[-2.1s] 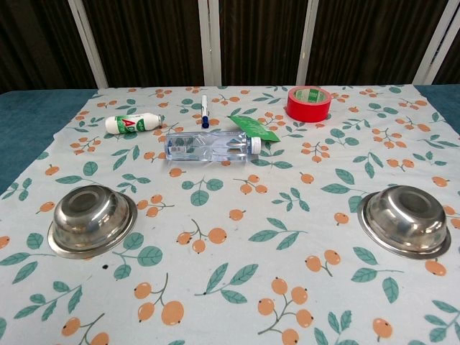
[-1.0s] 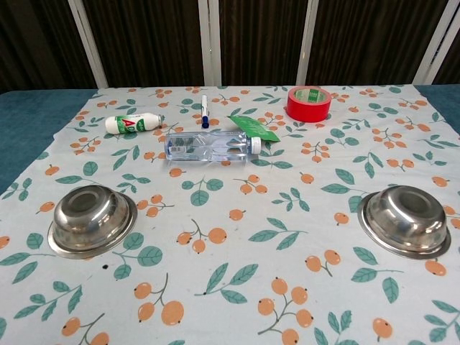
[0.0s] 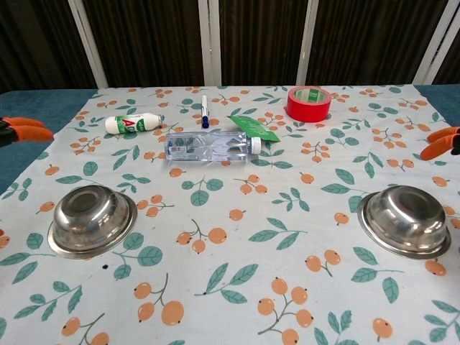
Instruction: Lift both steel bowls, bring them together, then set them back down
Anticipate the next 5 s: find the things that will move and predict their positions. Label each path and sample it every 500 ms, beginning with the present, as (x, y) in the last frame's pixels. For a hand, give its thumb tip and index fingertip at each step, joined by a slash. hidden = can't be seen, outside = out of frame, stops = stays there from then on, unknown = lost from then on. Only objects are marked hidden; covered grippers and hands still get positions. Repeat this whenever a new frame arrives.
steel bowl: (405, 222) (405, 222) (405, 222) (405, 222) (404, 222) (401, 223) (397, 227) (393, 226) (392, 206) (396, 189) (401, 184)
left robot hand: (2, 232)/(53, 137) (54, 236)/(97, 151) (83, 245)/(123, 169) (78, 257)/(121, 187) (80, 257)/(123, 188) (81, 257)/(124, 188) (81, 256)/(123, 187) (78, 255)/(119, 186) (76, 247)/(116, 178) (78, 243)/(118, 176) (81, 247)/(121, 183)
right robot hand: (459, 228)/(421, 157) (448, 234)/(400, 165) (440, 239)/(394, 173) (441, 234)/(396, 172) (433, 238)/(391, 180) (423, 243)/(382, 187) (412, 245)/(374, 192) (406, 243)/(369, 191) (406, 222)/(371, 170) (411, 205)/(377, 152) (417, 200)/(382, 146)

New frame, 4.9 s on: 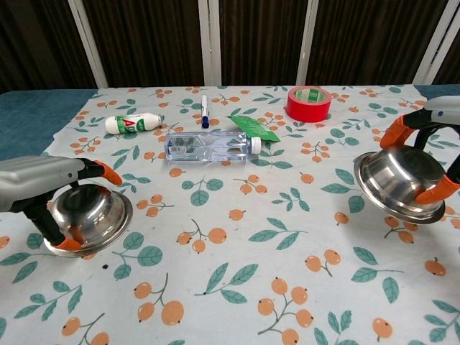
steel bowl: (88, 221) (89, 221) (86, 221) (84, 218) (88, 198) (98, 136) (92, 84) (102, 37) (125, 41) (146, 44) (152, 37)
steel bowl: (400, 184) (404, 182) (407, 182) (408, 179) (406, 167) (389, 120) (391, 50) (381, 54) (339, 49) (314, 29) (296, 29)
left robot hand: (80, 247)/(121, 183) (86, 247)/(122, 185) (80, 254)/(117, 193) (81, 250)/(116, 191) (86, 229)/(118, 167) (99, 168)/(126, 96) (96, 116)/(113, 41) (113, 69)/(116, 0) (138, 75)/(138, 0) (160, 81)/(161, 0) (171, 70)/(166, 0)
right robot hand: (416, 200)/(382, 147) (420, 198)/(385, 144) (422, 198)/(387, 144) (424, 195)/(389, 141) (421, 182)/(389, 129) (403, 130)/(384, 80) (408, 51)/(407, 12) (404, 55)/(399, 11) (356, 53)/(355, 5) (325, 29)/(327, 1) (306, 25)/(308, 0)

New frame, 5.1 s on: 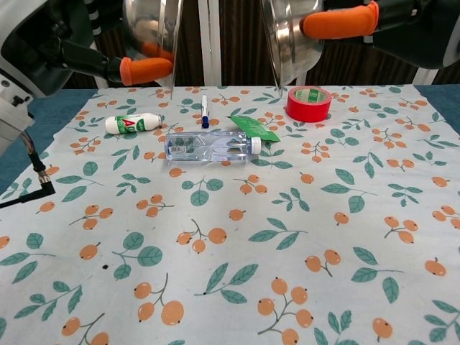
steel bowl: (152, 34) (165, 39) (174, 40) (168, 38) (128, 32) (134, 35) (165, 43) (150, 38) (95, 52) (89, 106) (87, 152)
steel bowl: (293, 30) (280, 32) (265, 34) (266, 29) (286, 19) (266, 31) (234, 49) (246, 42) (326, 55) (356, 100) (376, 137)
left robot hand: (172, 67)/(167, 0) (185, 74)/(180, 0) (197, 78)/(190, 0) (192, 84)/(184, 0) (153, 76)/(143, 0) (159, 76)/(147, 0) (193, 83)/(178, 0) (178, 87)/(164, 0) (111, 94)/(111, 15) (88, 146)/(115, 63) (79, 186)/(119, 119)
right robot hand: (303, 26)/(305, 0) (287, 28)/(290, 0) (274, 29)/(278, 0) (280, 24)/(283, 0) (305, 13)/(304, 0) (281, 27)/(284, 0) (241, 46)/(250, 0) (258, 39)/(264, 0) (341, 71)/(326, 16) (379, 125)/(338, 55) (405, 159)/(351, 95)

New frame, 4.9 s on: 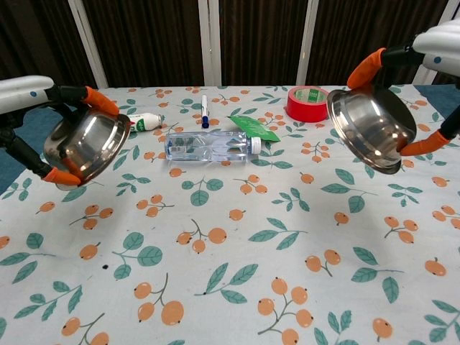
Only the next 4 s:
steel bowl: (87, 147) (88, 175) (80, 197) (80, 207) (78, 210) (69, 209) (73, 216) stops
steel bowl: (372, 129) (390, 170) (390, 192) (392, 200) (391, 212) (388, 221) (387, 225) stops
left robot hand: (80, 181)/(118, 113) (78, 207)/(121, 144) (69, 227)/(113, 170) (69, 236)/(115, 182) (68, 239)/(116, 181) (61, 237)/(115, 171) (58, 232)/(113, 165) (49, 216)/(103, 145) outside
right robot hand: (400, 152)/(349, 86) (424, 190)/(359, 134) (422, 212)/(361, 156) (424, 218)/(363, 166) (424, 228)/(363, 175) (424, 231)/(365, 176) (423, 229)/(365, 171) (421, 205)/(372, 141) (445, 161)/(418, 84)

